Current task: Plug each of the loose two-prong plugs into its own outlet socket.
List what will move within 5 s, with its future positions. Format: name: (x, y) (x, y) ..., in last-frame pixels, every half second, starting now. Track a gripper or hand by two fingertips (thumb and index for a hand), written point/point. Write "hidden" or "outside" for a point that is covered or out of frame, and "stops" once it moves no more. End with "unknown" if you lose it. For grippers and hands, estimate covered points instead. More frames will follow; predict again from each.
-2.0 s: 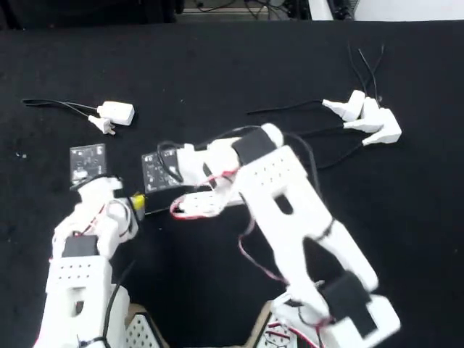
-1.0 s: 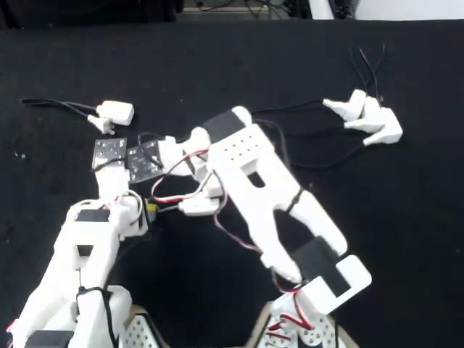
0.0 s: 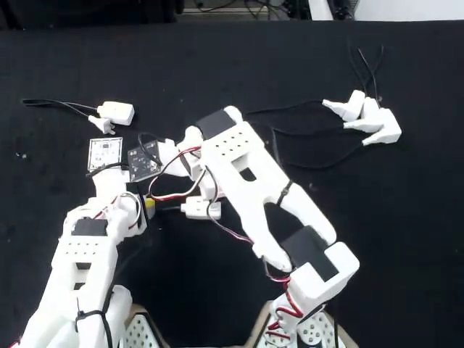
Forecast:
white outlet socket with black cord: (201, 208) (201, 208) (201, 209) (201, 209) (201, 209) (201, 210) (209, 203) (228, 184) (247, 164) (299, 153) (383, 150)
left gripper: (150, 201)/(139, 199) (150, 201)/(139, 199) (150, 200)/(139, 199) (150, 200)/(139, 199) (148, 199)/(137, 197) (116, 192)/(107, 193) (95, 189)/(87, 193) stops
right gripper: (207, 203)/(204, 189) (208, 206)/(206, 192) (208, 210)/(208, 195) (208, 210)/(208, 196) (208, 209)/(208, 195) (207, 213)/(207, 199) (214, 209)/(216, 195) (231, 192)/(238, 180) (248, 174)/(260, 164) (299, 161)/(314, 155) (384, 154)/(400, 152)

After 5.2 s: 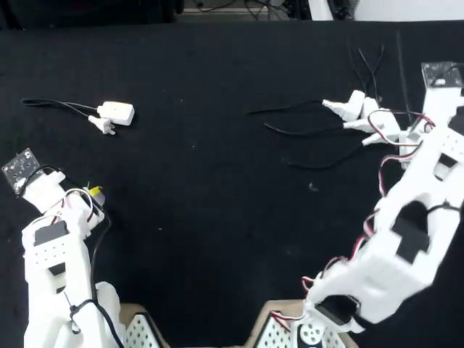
white outlet socket with black cord: (412, 147) (423, 147) (416, 142) (411, 140) hidden hidden hidden hidden (413, 145) stops
left gripper: (95, 189)/(87, 193) (95, 189)/(87, 193) (94, 188)/(86, 192) (94, 186)/(86, 190) (94, 186)/(86, 190) (94, 186)/(86, 190) (92, 182)/(84, 187) (90, 177)/(81, 181) (88, 172)/(79, 175) (89, 145)/(80, 148) (98, 114)/(88, 118)
right gripper: (414, 151)/(430, 150) (425, 151)/(441, 150) (419, 148)/(435, 146) (412, 142)/(432, 141) (411, 119)/(437, 124) (394, 96)/(422, 104) (344, 113)/(370, 116) (280, 151)/(301, 147) (216, 188)/(233, 178) (200, 198)/(215, 186) (198, 199)/(212, 187)

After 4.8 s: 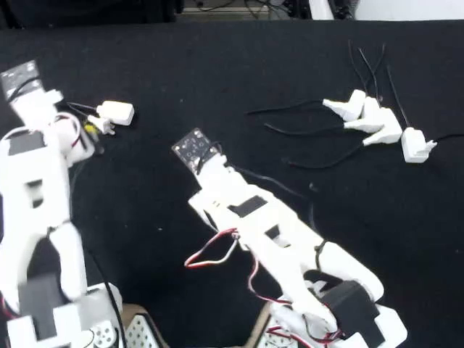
white outlet socket with black cord: (115, 112) (115, 112) (116, 111) (120, 107) (124, 103) (127, 103) (123, 102) (123, 102) (124, 110) (131, 118) (123, 120)
left gripper: (90, 126)/(80, 129) (108, 99)/(97, 107) (117, 87)/(100, 107) (122, 83)/(103, 111) (129, 84)/(108, 108) (132, 86)/(110, 107) (122, 74)/(108, 107) (122, 76)/(108, 107) (125, 90)/(110, 109) (136, 97)/(119, 106) (134, 92)/(115, 97)
human hand: outside outside (22, 329)/(40, 347) (48, 314)/(86, 345) (52, 323)/(77, 347) (42, 325)/(78, 341) (28, 310)/(111, 326) (40, 321)/(121, 329) outside outside outside

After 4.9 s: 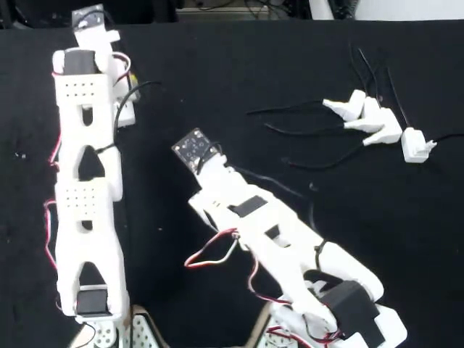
white outlet socket with black cord: (123, 109) (120, 165) (127, 206) (132, 221) (113, 223) (106, 223) (104, 223) (128, 224) (137, 217) (139, 215) (129, 206)
left gripper: (133, 81)/(115, 87) (134, 135)/(115, 139) (142, 180)/(121, 182) (148, 197)/(125, 198) (127, 198)/(106, 199) (110, 187)/(94, 190) (98, 204)/(87, 203) (143, 220)/(126, 217) (146, 207)/(132, 206) (138, 212)/(127, 209) (128, 200)/(117, 199)

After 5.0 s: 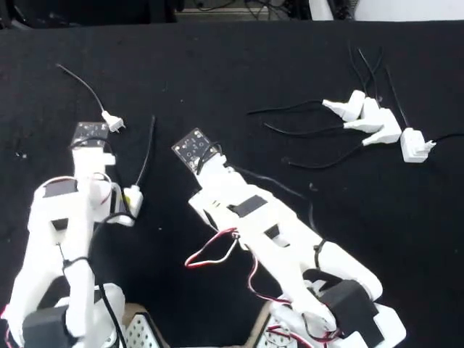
white outlet socket with black cord: (129, 206) (115, 202) (109, 202) (118, 204) (143, 208) (154, 204) (154, 204) (154, 204) (154, 204) (123, 220) (123, 220)
left gripper: (128, 200)/(117, 199) (110, 194)/(99, 195) (104, 194)/(93, 195) (123, 199)/(111, 199) (161, 215)/(147, 212) (153, 203)/(140, 202) (125, 164)/(113, 166) (144, 159)/(131, 162) (146, 159)/(135, 166) (115, 188)/(96, 194) (112, 202)/(95, 202)

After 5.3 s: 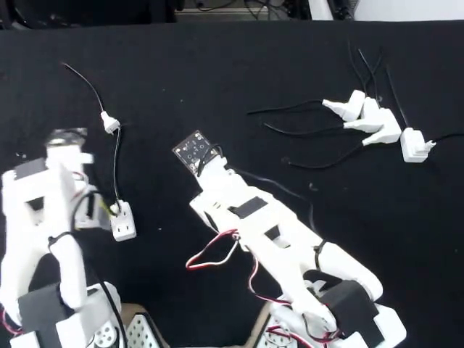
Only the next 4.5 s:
white outlet socket with black cord: (123, 220) (148, 211) (143, 209) (124, 207) (144, 208) (134, 217) (115, 216) (103, 210) (111, 210) (123, 212)
left gripper: (110, 210)/(94, 207) (167, 204)/(150, 203) (159, 198)/(142, 198) (137, 198)/(123, 198) (159, 206)/(144, 202) (148, 213)/(132, 204) (124, 212)/(109, 203) (95, 202)/(82, 198) (90, 204)/(78, 203) (111, 212)/(99, 210)

